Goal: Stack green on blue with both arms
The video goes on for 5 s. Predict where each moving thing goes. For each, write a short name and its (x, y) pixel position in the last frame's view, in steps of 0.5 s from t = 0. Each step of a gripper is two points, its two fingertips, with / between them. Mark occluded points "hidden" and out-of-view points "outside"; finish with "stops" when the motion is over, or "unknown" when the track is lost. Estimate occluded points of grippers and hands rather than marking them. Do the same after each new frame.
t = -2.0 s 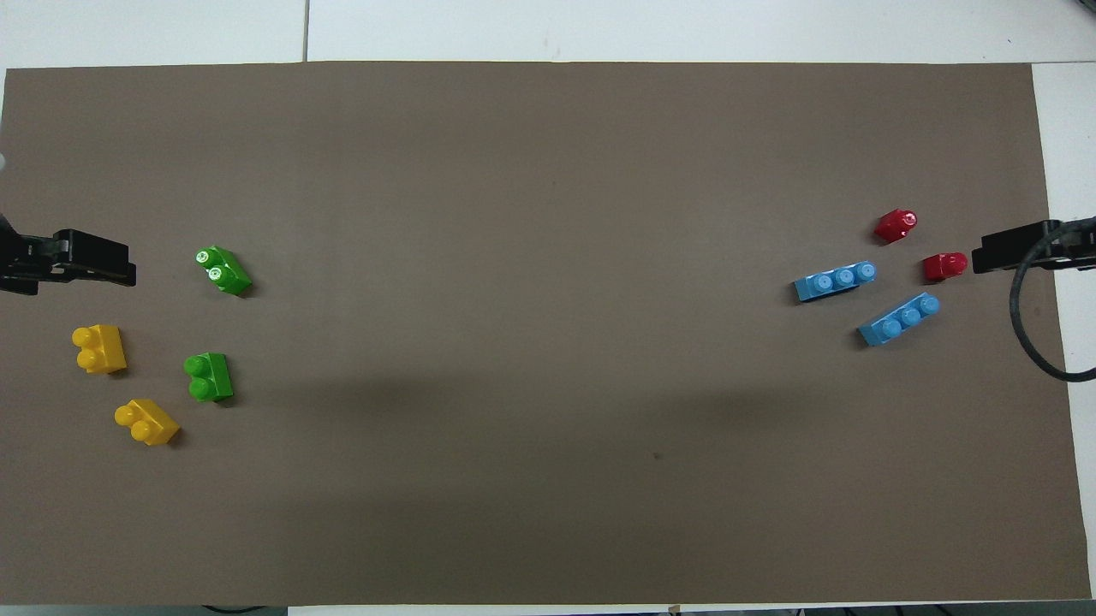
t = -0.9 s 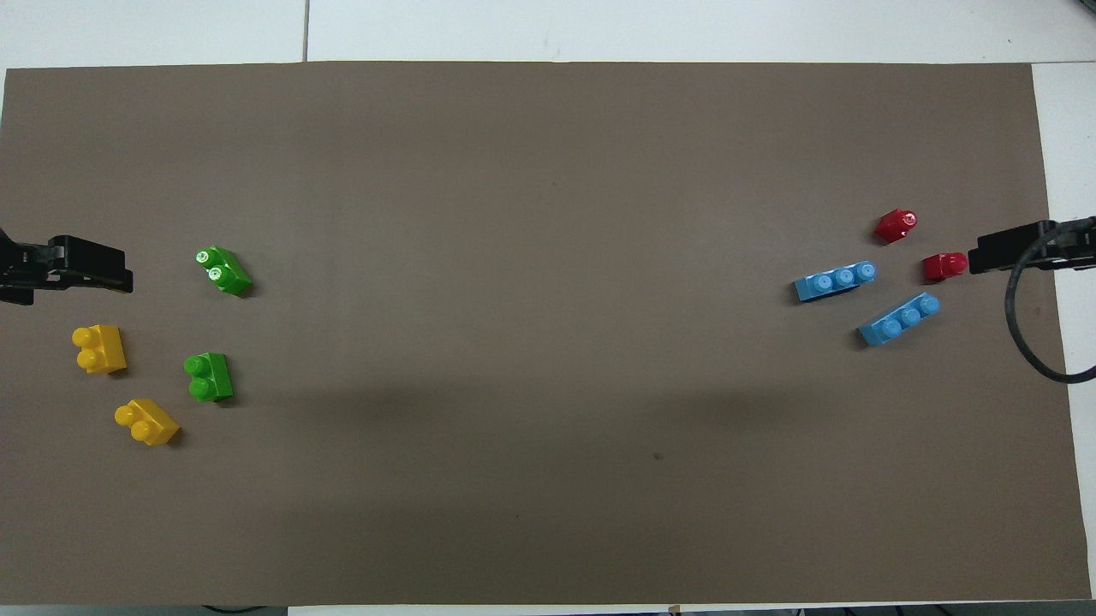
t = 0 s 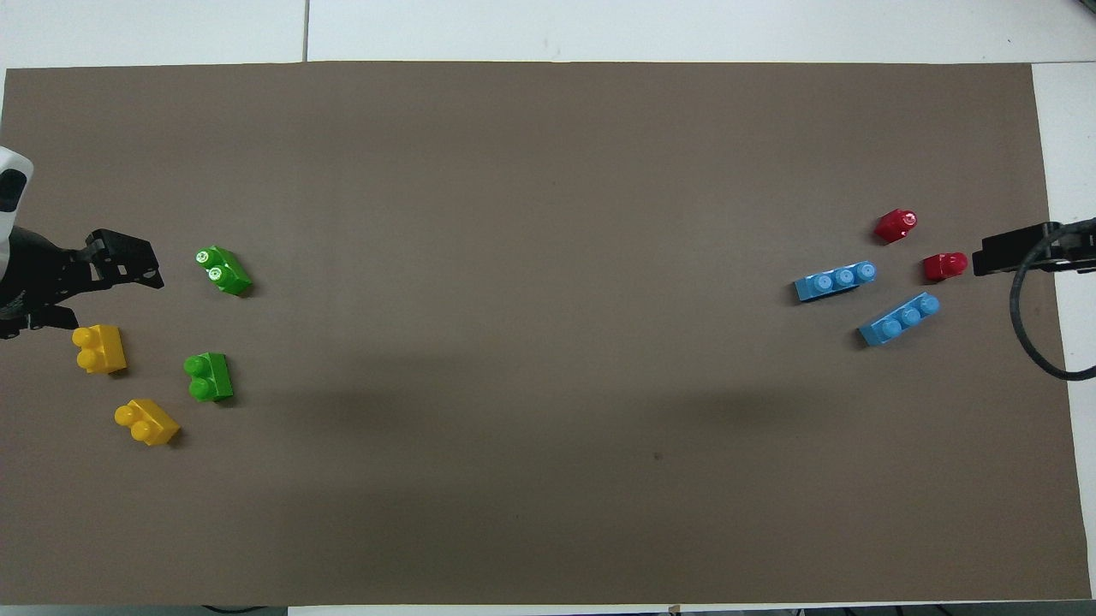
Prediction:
robot's left gripper: (151, 278)/(71, 317) (175, 272)/(105, 315) (196, 252)/(135, 293) (201, 239)/(147, 281) (210, 226)/(167, 272) (219, 224)/(181, 271) (228, 224)/(195, 273) (231, 229)/(199, 278) (231, 230)/(199, 279) stops
robot's right gripper: (1080, 260)/(983, 263) outside/(1007, 251) (1043, 273)/(972, 224) (1007, 257)/(961, 193) (956, 250)/(926, 182) (908, 260)/(880, 195) (901, 272)/(872, 206) (884, 273)/(855, 210) (888, 278)/(858, 219) (888, 282)/(859, 225) (881, 286)/(853, 231)

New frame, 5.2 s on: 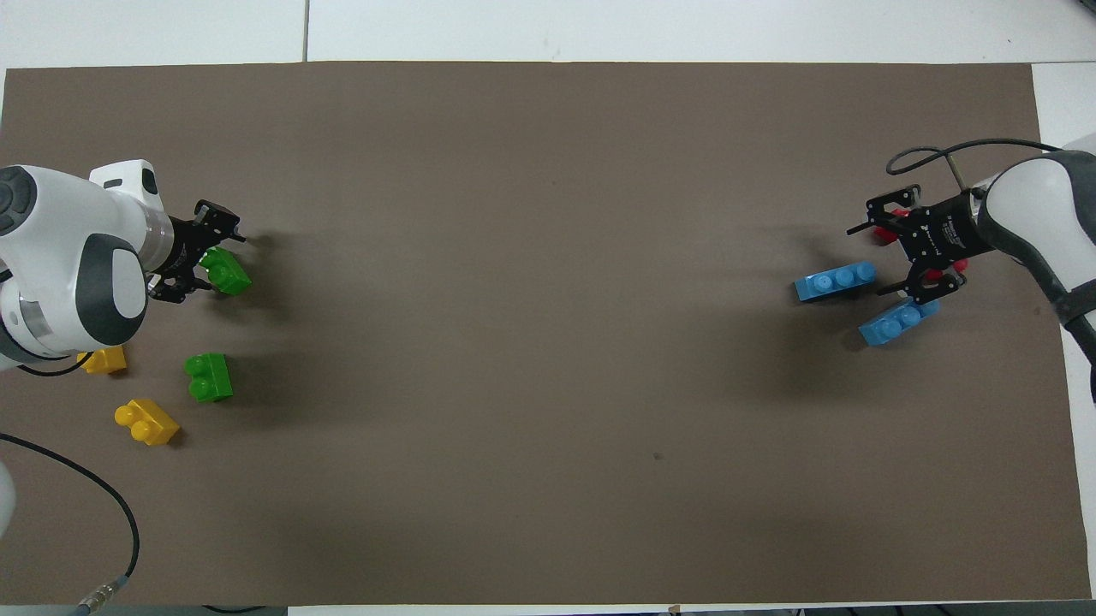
green two-stud brick: (223, 270) (223, 270) (229, 269) (220, 260) (214, 250) (234, 248) (268, 255) (278, 255) (290, 256) (336, 257) (398, 259)
blue three-stud brick: (834, 281) (834, 281) (834, 281) (834, 280) (834, 279) (830, 274) (812, 256) (741, 233) (642, 249) (567, 287) (564, 298)
robot's left gripper: (235, 236)/(204, 280) (232, 237)/(204, 276) (227, 249)/(214, 266) (223, 242)/(210, 260) (209, 230)/(194, 249) (232, 228)/(218, 251) (261, 238)/(252, 264) (272, 239)/(265, 266) (275, 239)/(268, 266) (316, 240)/(314, 268) (393, 250)/(394, 277)
robot's right gripper: (879, 288)/(851, 233) (877, 289)/(850, 234) (876, 290)/(849, 236) (868, 285)/(848, 245) (862, 279)/(850, 253) (861, 274)/(851, 254) (843, 251)/(834, 231) (764, 232)/(759, 208) (667, 251)/(665, 227) (590, 297)/(589, 274) (588, 312)/(587, 289)

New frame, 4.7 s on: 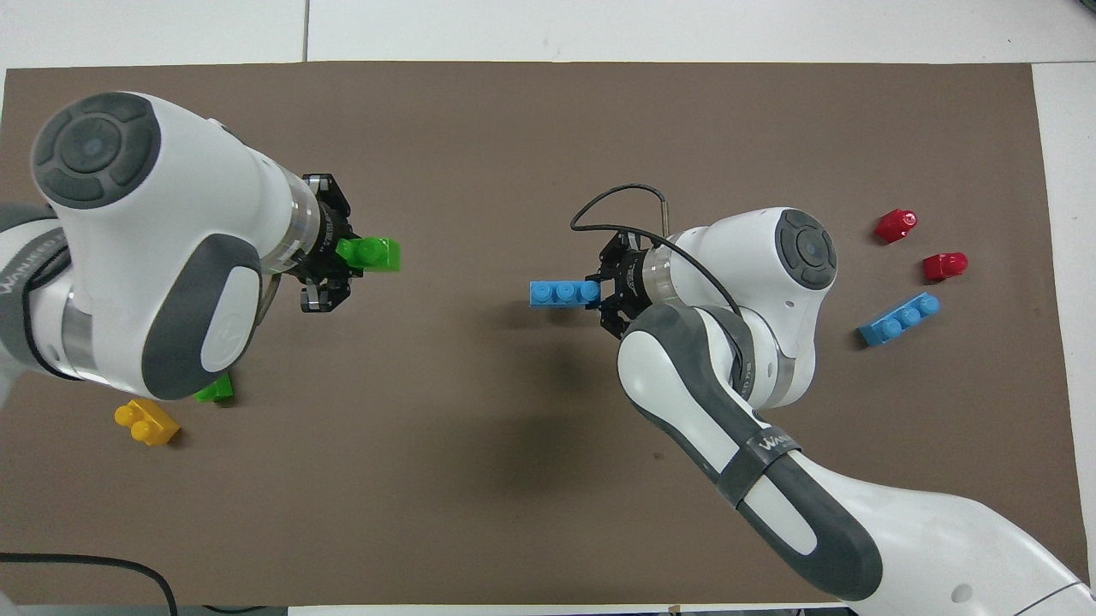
green two-stud brick: (368, 255) (424, 263) (479, 272) (526, 293) (540, 304) hidden hidden hidden hidden hidden (557, 301)
robot's left gripper: (352, 241)/(352, 269) (419, 251)/(420, 277) (466, 259)/(467, 285) (510, 281)/(511, 305) (527, 287)/(529, 311) (535, 292)/(537, 315) (541, 292)/(542, 315) (540, 290)/(541, 313) (536, 265)/(536, 327) (525, 254)/(523, 317) (500, 241)/(490, 304)
robot's right gripper: (591, 304)/(591, 281) (589, 315)/(589, 292) (593, 317)/(593, 295) (591, 321)/(592, 299) (592, 319)/(592, 297) (592, 319)/(592, 297) (592, 318)/(592, 296) (592, 316)/(592, 294) (592, 316)/(592, 294) (592, 319)/(593, 294) (596, 337)/(598, 277)

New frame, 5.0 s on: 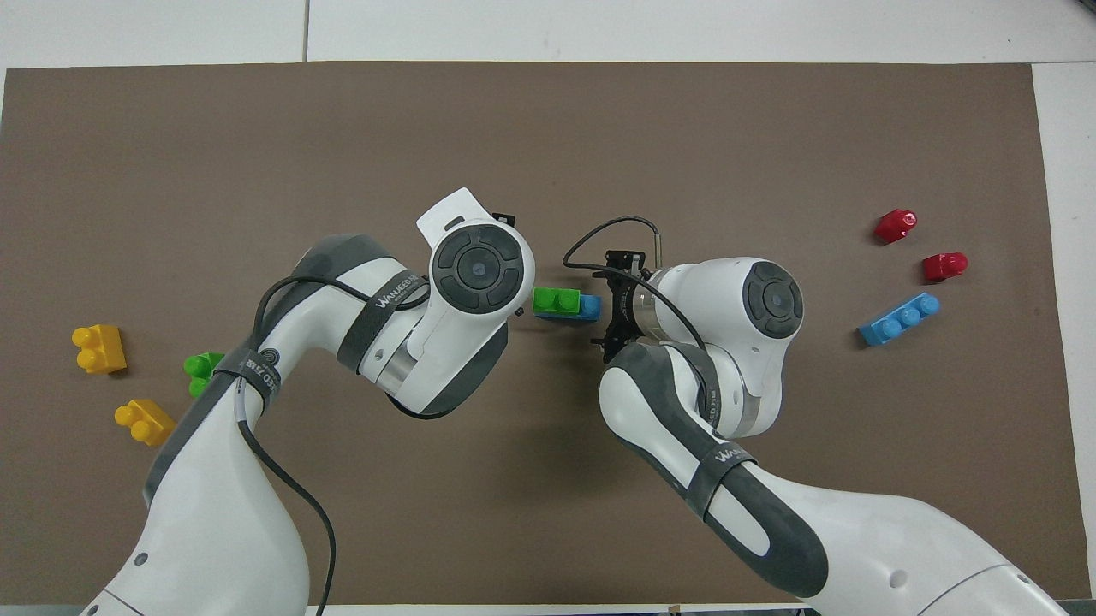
robot's left gripper: (502, 241)/(493, 304) (468, 225)/(449, 287) (426, 209)/(398, 268) (377, 204)/(341, 258) (323, 204)/(278, 253) (252, 215)/(194, 257) (192, 235)/(118, 262) (161, 256)/(77, 278) (144, 287)/(54, 300) (163, 306)/(74, 319) (145, 273)/(53, 286)
robot's right gripper: (596, 337)/(598, 277) (602, 335)/(604, 275) (657, 324)/(656, 266) (664, 314)/(660, 252) (742, 298)/(709, 241) (870, 276)/(810, 242) (959, 267)/(888, 248) (1015, 254)/(934, 247) (1046, 261)/(961, 259) (1071, 268)/(981, 276) (1088, 264)/(994, 274)

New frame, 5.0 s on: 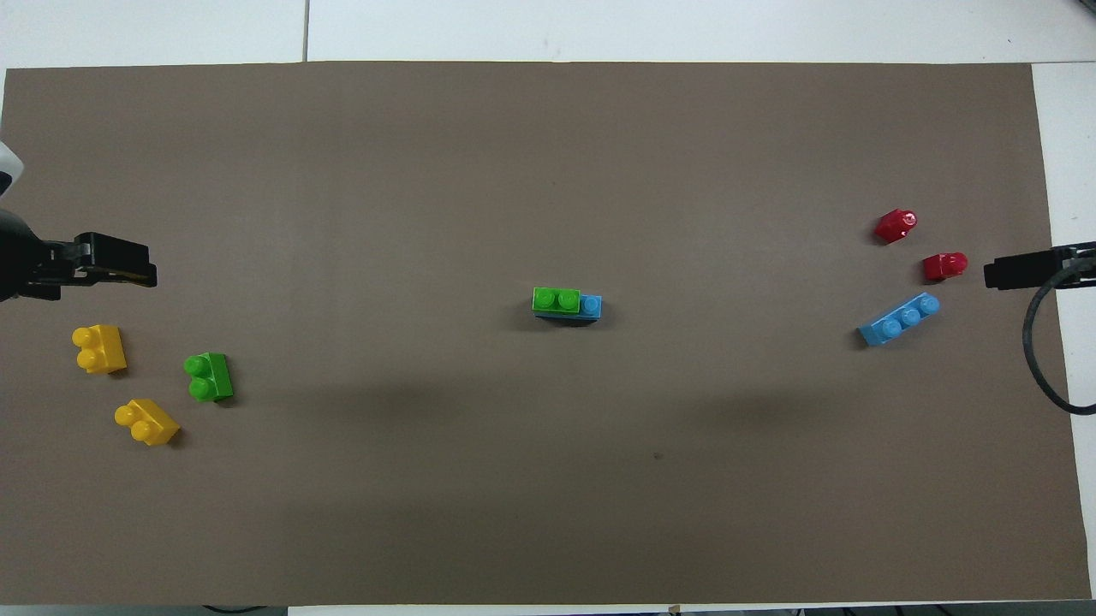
robot's left gripper: (145, 275)/(54, 289) (147, 271)/(55, 284) (150, 278)/(59, 290) (157, 295)/(66, 307) (153, 295)/(63, 308) (151, 294)/(60, 307) stops
robot's right gripper: (1087, 266)/(993, 275) (1094, 248)/(998, 259) (1074, 237)/(975, 253) (1078, 226)/(979, 241) outside/(1003, 243) outside/(1004, 249) outside/(1007, 243) outside/(1004, 246) outside/(1001, 255) outside/(1001, 262) outside/(1000, 261)

